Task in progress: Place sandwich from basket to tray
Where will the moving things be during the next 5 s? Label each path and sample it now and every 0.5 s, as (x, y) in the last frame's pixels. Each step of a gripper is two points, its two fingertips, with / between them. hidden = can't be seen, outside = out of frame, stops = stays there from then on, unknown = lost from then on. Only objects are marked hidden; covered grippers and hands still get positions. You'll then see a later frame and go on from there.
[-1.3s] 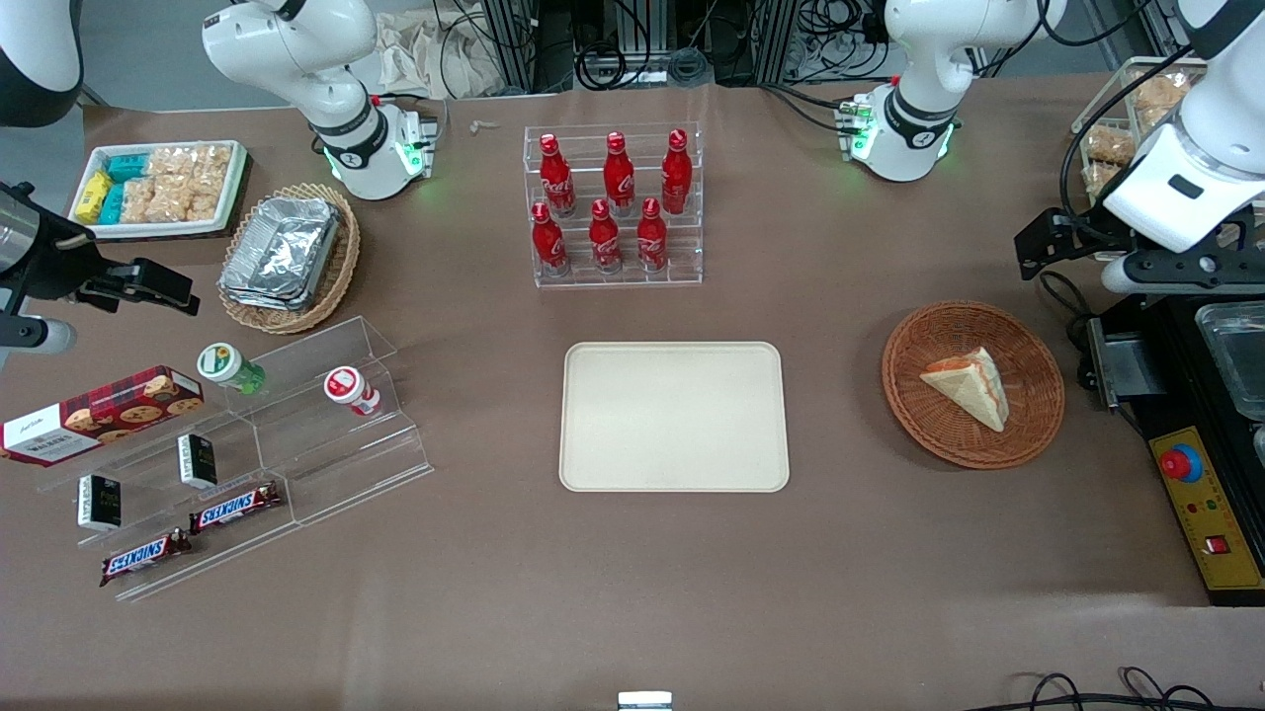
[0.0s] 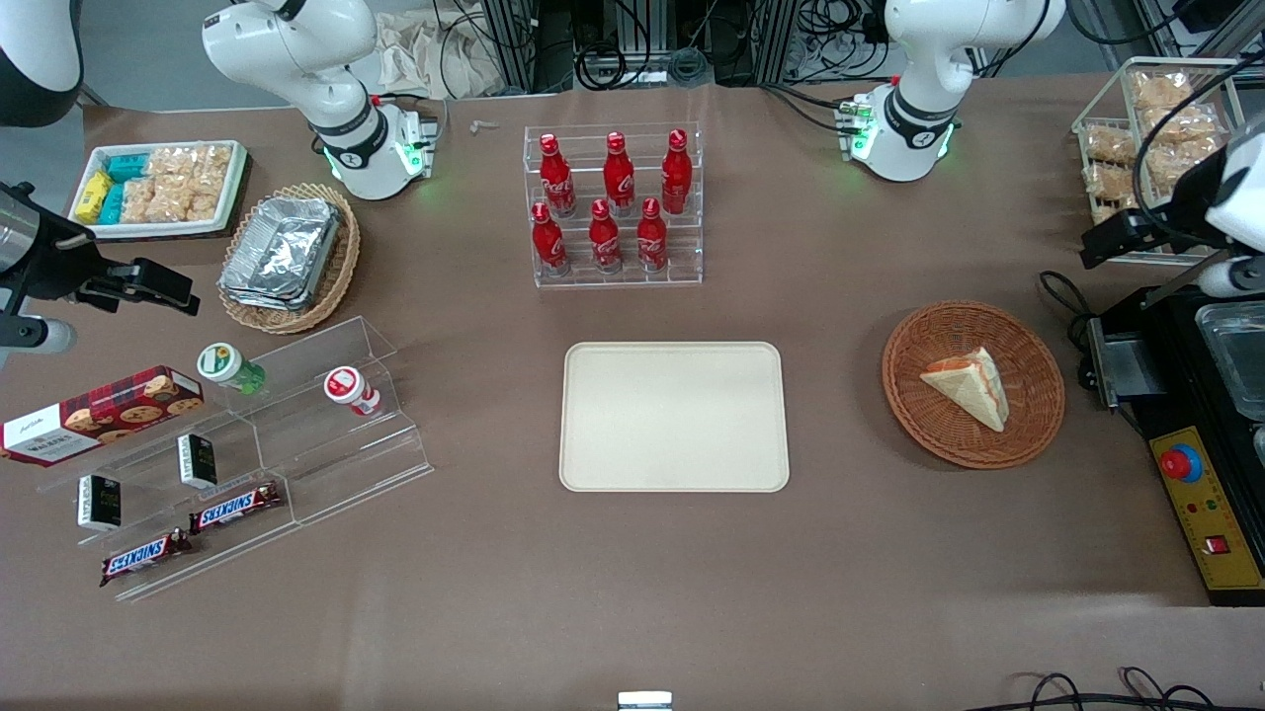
triangular sandwich: (971, 385) (971, 385) (971, 385) (971, 385) (971, 385) (971, 385) (971, 385) (975, 390) (971, 382) (950, 348) (874, 356)
gripper: (1085, 263)/(1164, 249) (1061, 292)/(1120, 253) (1024, 326)/(1064, 281) (992, 355)/(1025, 311) (983, 378)/(1011, 334) (974, 386)/(998, 341) (963, 393)/(985, 349) (965, 388)/(977, 363) (978, 378)/(986, 364) (955, 331)/(964, 322) (867, 328)/(878, 323)

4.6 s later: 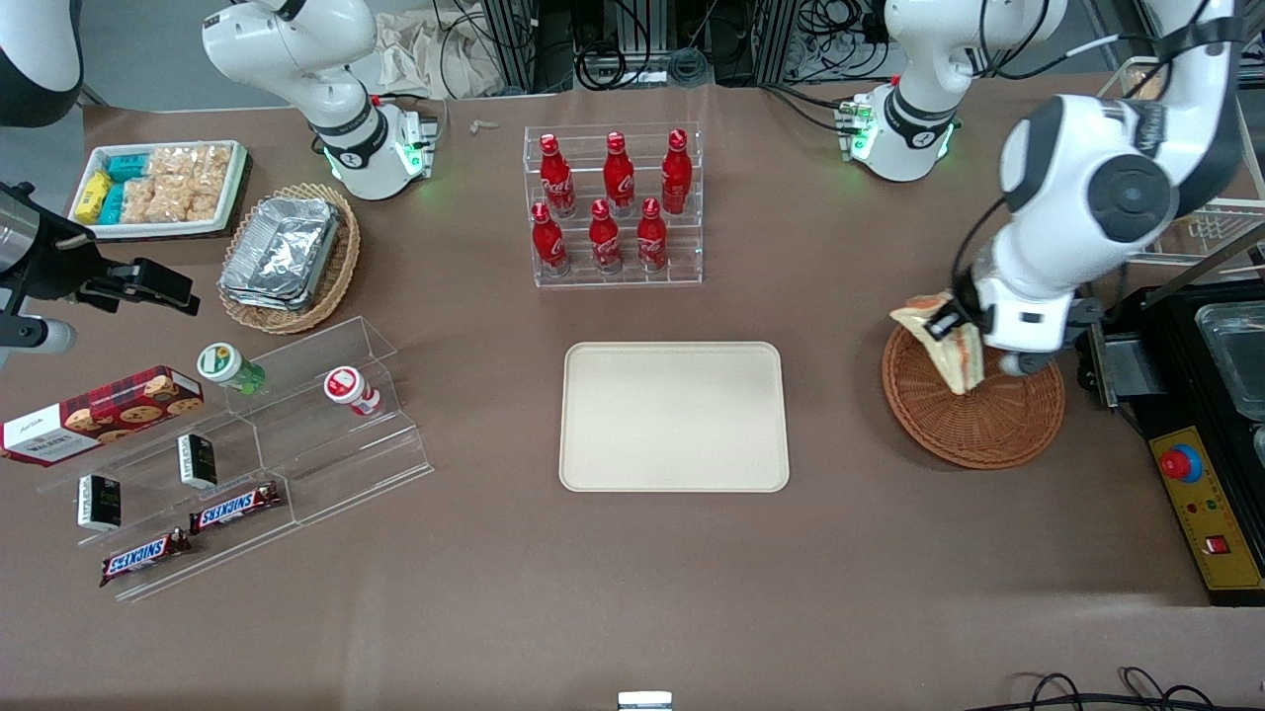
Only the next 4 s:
triangular sandwich: (945, 340) (855, 362) (806, 405) (768, 421) (755, 427) stops
gripper: (935, 329)/(944, 320) (846, 335)/(858, 331) (797, 378)/(809, 376) (757, 402)/(769, 401) (745, 413)/(773, 411) (742, 416)/(798, 412) (813, 410)/(879, 406) (886, 379)/(958, 376) (981, 345)/(1058, 339)

